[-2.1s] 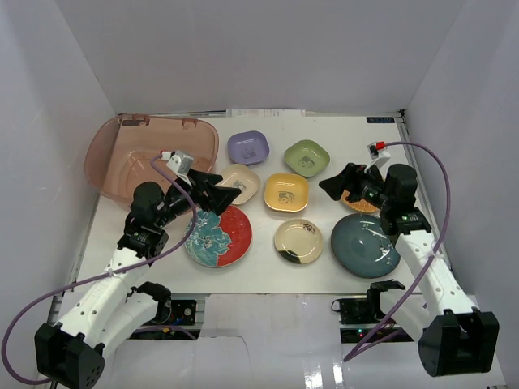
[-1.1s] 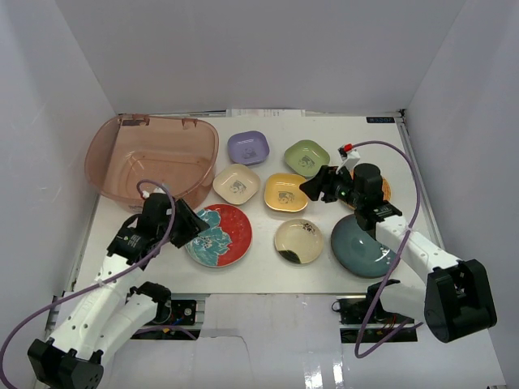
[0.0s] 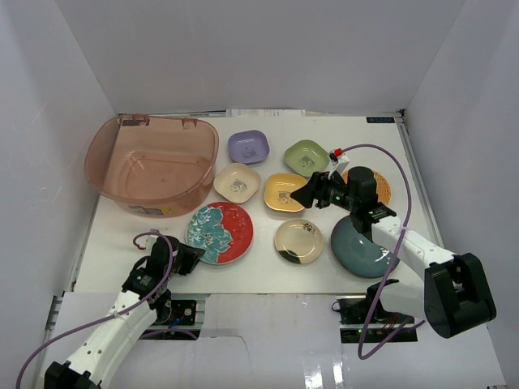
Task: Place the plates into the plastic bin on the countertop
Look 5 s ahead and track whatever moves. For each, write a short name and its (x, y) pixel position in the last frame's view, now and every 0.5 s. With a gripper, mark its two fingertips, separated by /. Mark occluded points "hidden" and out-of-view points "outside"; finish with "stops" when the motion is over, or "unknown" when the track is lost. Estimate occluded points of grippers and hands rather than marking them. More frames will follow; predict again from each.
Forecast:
red and teal floral plate: (220, 233) (221, 230) (228, 225) (222, 170) (185, 133) (148, 161) (157, 175) (154, 176) stops
robot's left gripper: (200, 255)/(203, 251) (203, 246)/(203, 246) (200, 242)/(200, 242) (204, 182)/(204, 182) (154, 141)/(154, 141) (138, 177)/(138, 177) (138, 185)/(148, 163) (136, 164)/(149, 144) (283, 198)/(296, 199) (325, 212)/(336, 214) (334, 222)/(345, 225)
robot's right gripper: (291, 194)/(303, 191) (295, 200)/(312, 200) (300, 190)/(316, 192) (314, 189)/(326, 191) (315, 189)/(326, 191) (315, 188)/(326, 190) (316, 187)/(332, 190) (333, 176)/(349, 183) (365, 154)/(373, 160) (380, 148)/(389, 152) (370, 150)/(379, 152)

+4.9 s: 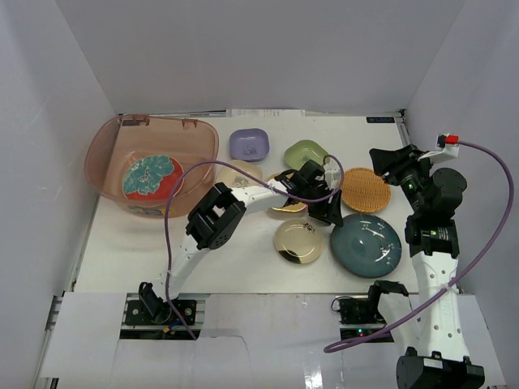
dark teal round plate: (366, 246) (366, 247) (356, 239) (300, 162) (212, 138) (159, 159) (158, 169) (156, 175) stops
orange woven plate: (363, 190) (363, 190) (363, 190) (363, 190) (363, 190) (363, 190) (363, 190) (363, 190) (363, 190) (363, 182) (329, 156)
robot's left gripper: (331, 222)/(342, 225) (340, 231)/(346, 232) (341, 237)/(343, 237) (316, 186)/(317, 186) (145, 132)/(146, 131) (143, 171)/(144, 170) (138, 180)/(141, 174) (128, 182)/(141, 160) (154, 159)/(173, 144) (256, 211)/(275, 213) (249, 197)/(267, 207)
robot's right gripper: (372, 149)/(381, 152) (366, 154)/(376, 157) (363, 154)/(374, 158) (381, 122)/(398, 122) (346, 144)/(359, 146) (326, 163)/(339, 164) (330, 173)/(344, 178) (358, 181)/(372, 191) (378, 195)/(387, 209) (373, 201)/(373, 202) (365, 152)/(365, 152)

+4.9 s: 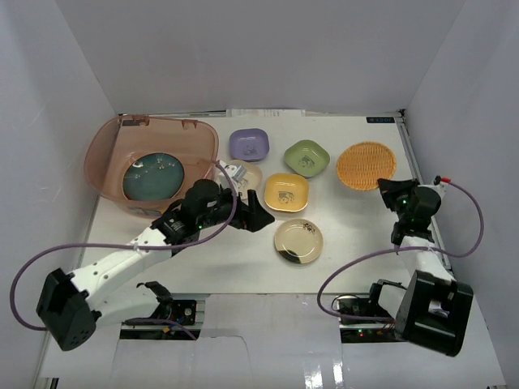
orange woven plate: (366, 165) (241, 134) (172, 141) (153, 169) (149, 178) stops
cream round plate with dark patch: (298, 241) (298, 241) (298, 241) (298, 241) (298, 241) (298, 241) (298, 238) (293, 219) (288, 201) (211, 140) (157, 153)
robot's left gripper: (255, 211)/(273, 218) (191, 166)/(215, 176) (174, 164)/(201, 167) (181, 166)/(208, 168) (191, 174)/(218, 173) (249, 206)/(266, 207) (269, 239)/(281, 240) (283, 238)/(283, 238) (275, 225)/(275, 225) (163, 141)/(163, 141) (135, 163)/(135, 163)
robot's right gripper: (379, 179)/(379, 179) (263, 114)/(263, 114) (177, 144)/(178, 143) (168, 158)/(175, 157) (181, 154)/(190, 152) (294, 162)/(294, 162) (322, 194)/(326, 194) (317, 200)/(321, 201) (319, 191)/(327, 192) (318, 191)/(326, 192) (306, 202)/(316, 203)

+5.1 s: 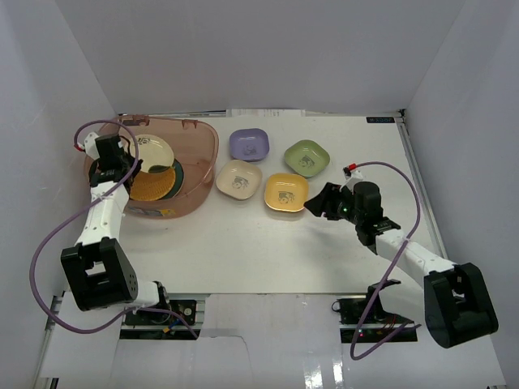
cream round plate with dark patch: (151, 154) (150, 176) stops
cream square dish: (239, 179) (239, 179) (239, 179) (239, 179) (239, 179) (246, 188) (229, 174) (170, 128) (157, 158) (149, 174) (147, 176)
yellow square dish: (286, 192) (286, 192) (286, 192) (291, 197) (290, 201) (290, 201) (290, 197) (282, 183) (223, 147) (178, 142) (150, 170)
robot's left gripper: (134, 165)/(134, 165) (131, 187)/(141, 173) (191, 160)/(206, 154) (222, 200)/(244, 193) (223, 198)/(240, 191) (228, 198)/(231, 197) (228, 184)/(228, 184) (140, 150)/(140, 150) (135, 176)/(138, 174) (132, 181)/(140, 171) (146, 134)/(157, 126)
robot's right gripper: (305, 203)/(316, 205) (299, 200)/(313, 204) (300, 192)/(308, 194) (310, 200)/(310, 200) (310, 203)/(310, 203) (307, 205)/(307, 205) (312, 199)/(312, 199) (302, 183)/(302, 183) (240, 137)/(240, 137) (200, 136)/(200, 136) (164, 160)/(164, 160)

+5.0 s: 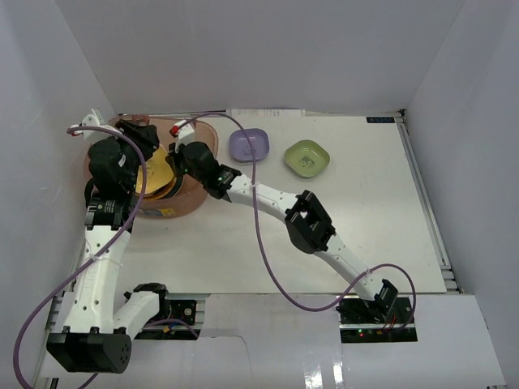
purple square dish: (249, 145) (249, 145) (249, 145) (249, 145) (249, 145) (251, 143) (257, 142) (268, 143) (205, 126) (150, 159) (146, 170)
green square dish: (307, 158) (307, 158) (307, 158) (307, 158) (307, 158) (307, 158) (310, 161) (316, 166) (312, 158) (279, 143) (237, 135)
robot's left gripper: (142, 134)/(153, 126) (160, 136)/(172, 130) (162, 136)/(174, 130) (239, 151)/(251, 148) (245, 170)/(266, 160) (244, 163)/(260, 147) (251, 157)/(252, 155) (250, 156)/(250, 156) (159, 126)/(159, 126) (131, 173)/(131, 173) (120, 186)/(132, 173)
robot's right gripper: (168, 157)/(168, 157) (164, 155)/(165, 154) (164, 159)/(174, 154) (296, 122)/(297, 122) (326, 155)/(344, 161) (319, 159)/(336, 165) (319, 163)/(331, 168) (335, 168)/(335, 168) (337, 156)/(337, 156) (300, 136)/(300, 136) (257, 126)/(257, 126)

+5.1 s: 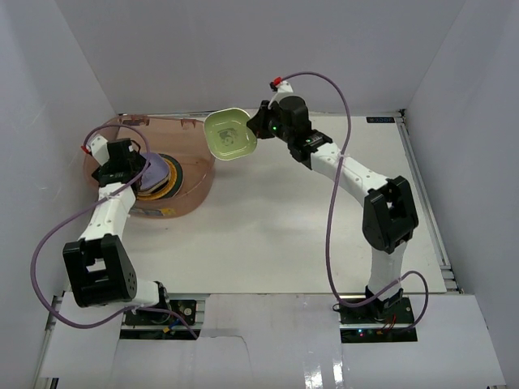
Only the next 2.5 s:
green square dish: (230, 134) (186, 150) (152, 169) (147, 169) stops
robot's left gripper: (119, 184)/(136, 165) (136, 134)/(157, 119) (169, 127)/(193, 120) (173, 132)/(196, 125) (167, 131)/(191, 123) (155, 129)/(181, 121)
robot's right gripper: (247, 124)/(247, 124) (192, 120)/(192, 120) (169, 153)/(169, 153) (166, 144)/(166, 144) (158, 145)/(167, 143) (162, 156)/(164, 155)

